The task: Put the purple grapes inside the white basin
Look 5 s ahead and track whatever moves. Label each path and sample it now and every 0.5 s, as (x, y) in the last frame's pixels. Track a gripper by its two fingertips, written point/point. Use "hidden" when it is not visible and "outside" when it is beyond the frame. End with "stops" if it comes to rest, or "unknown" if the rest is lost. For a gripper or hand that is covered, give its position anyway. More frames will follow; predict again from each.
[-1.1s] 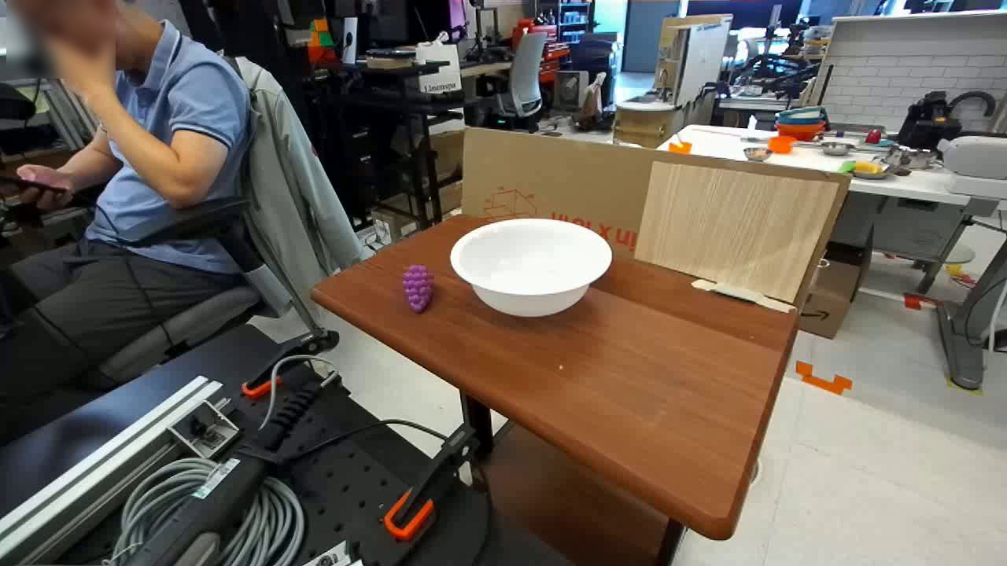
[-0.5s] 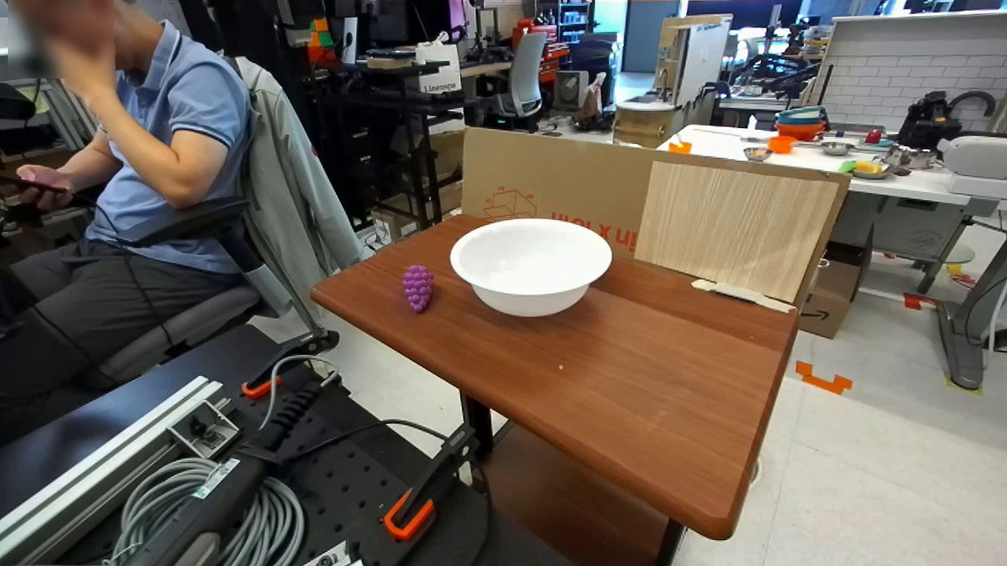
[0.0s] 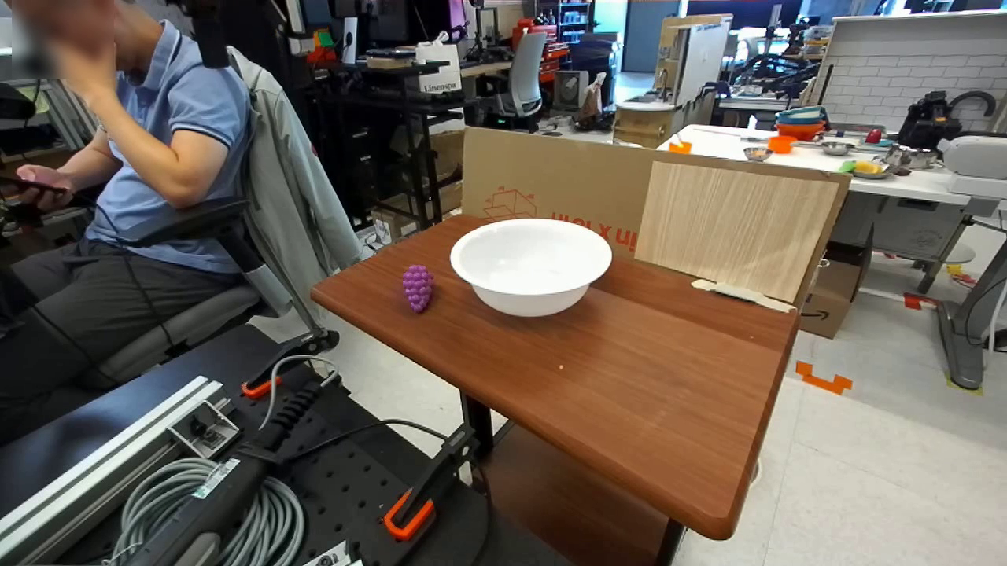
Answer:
purple grapes: (417, 288) (417, 288) (417, 288) (417, 288) (417, 288) (417, 288) (417, 288) (417, 288) (417, 288) (412, 287) (395, 285)
gripper: (298, 85)/(222, 68) (367, 113)/(275, 97) (443, 175)/(366, 179) (473, 187)/(411, 200) (439, 211)/(382, 220) (434, 255)/(381, 260) (450, 265)/(400, 268) (453, 261)/(405, 263) (444, 271)/(397, 270) (434, 282)/(386, 280) (417, 291)/(390, 289)

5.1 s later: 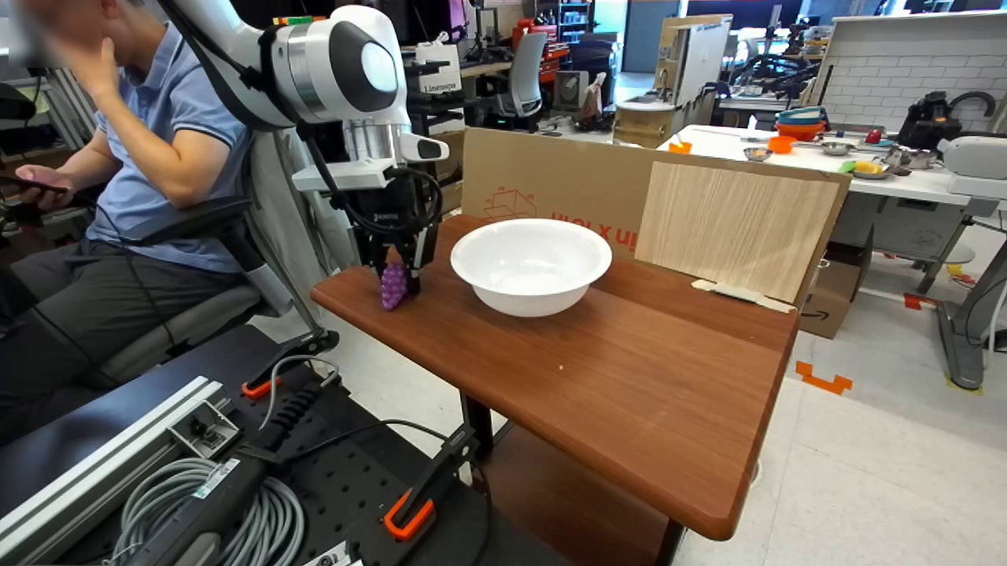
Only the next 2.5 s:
purple grapes: (393, 285) (397, 251) (458, 152) (494, 191) (512, 217) (524, 228)
gripper: (415, 291)/(391, 290) (415, 260)/(394, 257) (482, 165)/(459, 162) (518, 205)/(496, 198) (535, 232)/(517, 222) (547, 245)/(527, 232)

